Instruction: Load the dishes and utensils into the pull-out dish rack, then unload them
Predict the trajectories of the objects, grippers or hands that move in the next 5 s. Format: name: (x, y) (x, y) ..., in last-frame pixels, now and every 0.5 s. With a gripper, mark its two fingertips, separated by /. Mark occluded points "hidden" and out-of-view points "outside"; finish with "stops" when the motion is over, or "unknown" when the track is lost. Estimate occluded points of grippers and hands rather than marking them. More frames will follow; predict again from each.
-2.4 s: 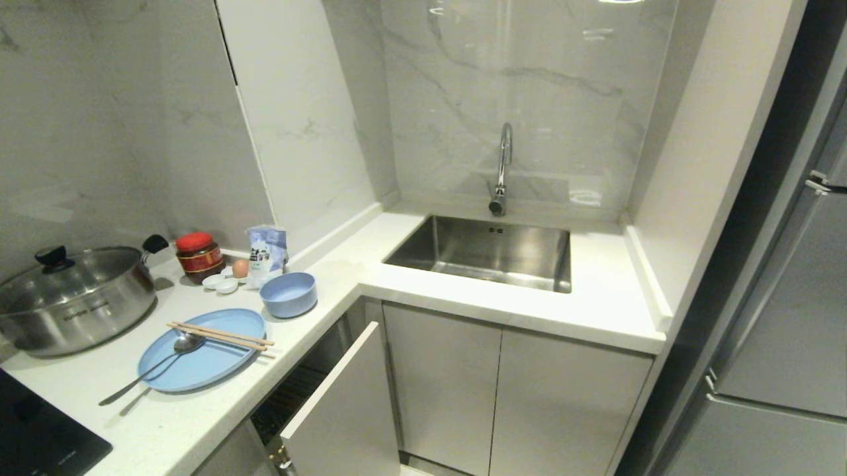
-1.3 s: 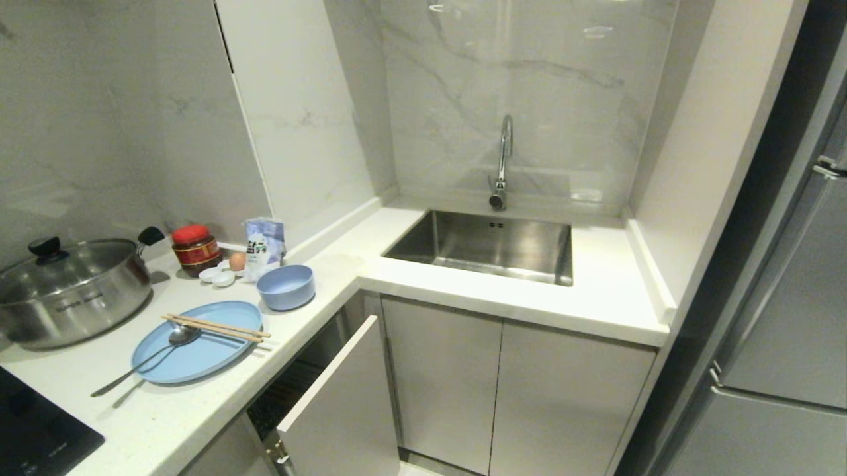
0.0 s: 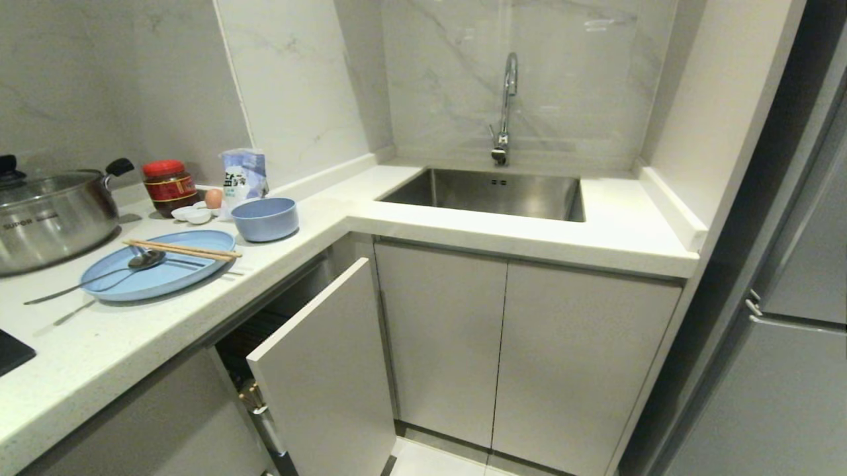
robot's left gripper: outside outside outside outside outside (131, 187)/(132, 187) (248, 269)/(249, 270) (278, 300)/(279, 301) (267, 297)/(268, 297) (266, 306)/(267, 306) (274, 315)/(275, 315)

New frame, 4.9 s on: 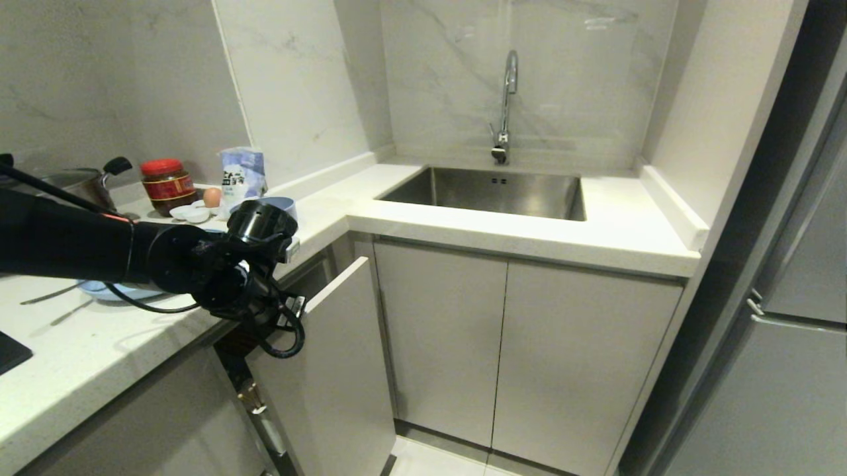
pull-out wire dish rack with grey front panel: (291, 378) (295, 380) (311, 386) (322, 390) (341, 397) (367, 404) (384, 409) stops
robot's left gripper: (272, 314)/(273, 314) (285, 321)/(286, 321) (301, 329)/(302, 329) (326, 344)/(327, 345) (358, 355)/(359, 356) (404, 372)/(405, 372) (427, 385)/(429, 385) (413, 366)/(414, 366) (336, 253)/(338, 253) (190, 151)/(192, 151) outside

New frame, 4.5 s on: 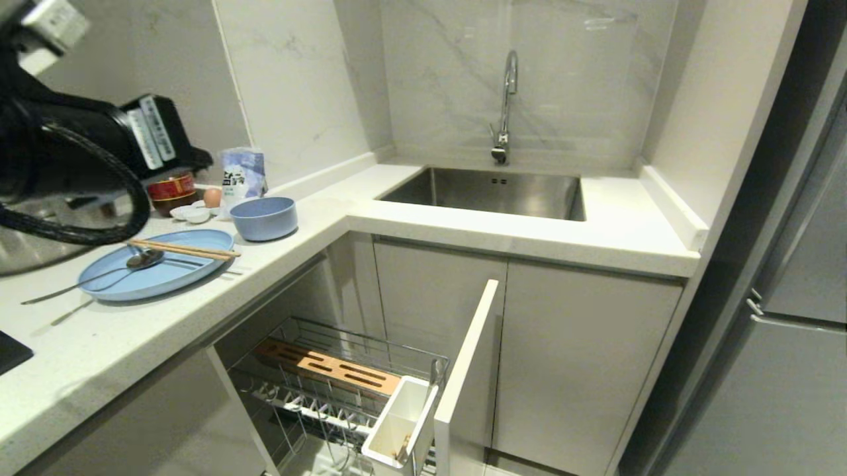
pull-out wire dish rack with grey front panel: (384, 409) (384, 409) (384, 409) (384, 409) (384, 409) (384, 409) (384, 409) (384, 409) (377, 403) (366, 393) (357, 384)
pair of wooden chopsticks: (183, 250) (183, 250) (183, 250) (183, 250) (183, 250) (183, 250) (183, 250) (183, 250) (160, 242) (127, 231) (75, 225)
robot's left gripper: (201, 157)/(203, 156) outside outside outside outside outside stops

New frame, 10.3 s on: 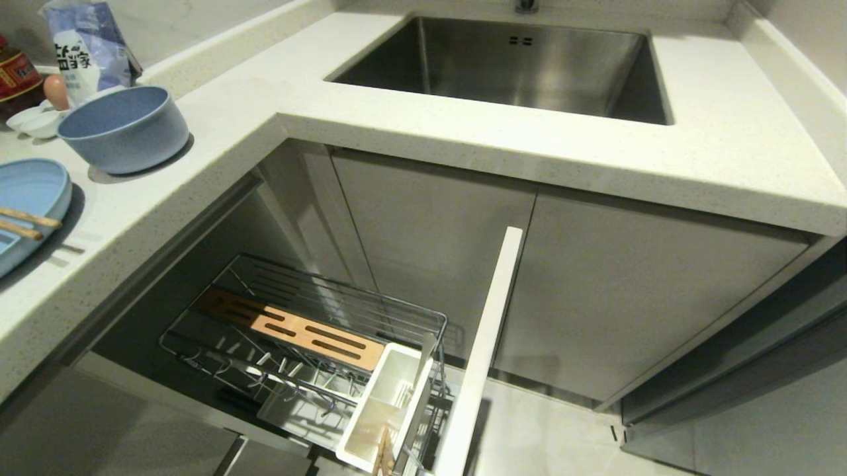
robot's left gripper: outside outside outside outside outside outside outside outside/(17, 174) outside/(29, 176) outside/(31, 179) outside/(32, 184)

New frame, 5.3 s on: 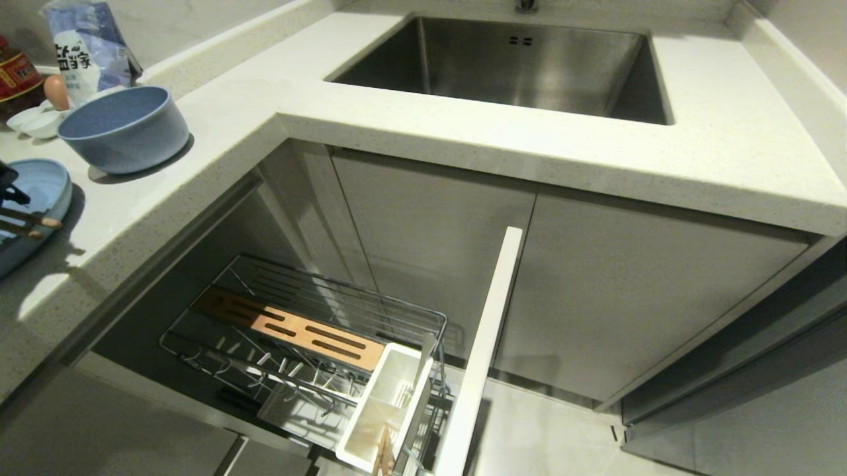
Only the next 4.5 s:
pair of wooden chopsticks: (5, 218) (3, 235) (3, 238) hidden hidden (66, 79) (175, 287) (188, 403) (227, 448) (267, 459)
robot's left gripper: outside/(20, 200) outside/(3, 221) outside outside outside (58, 137)/(64, 134) (142, 339)/(150, 344) (114, 443)/(118, 453) outside outside

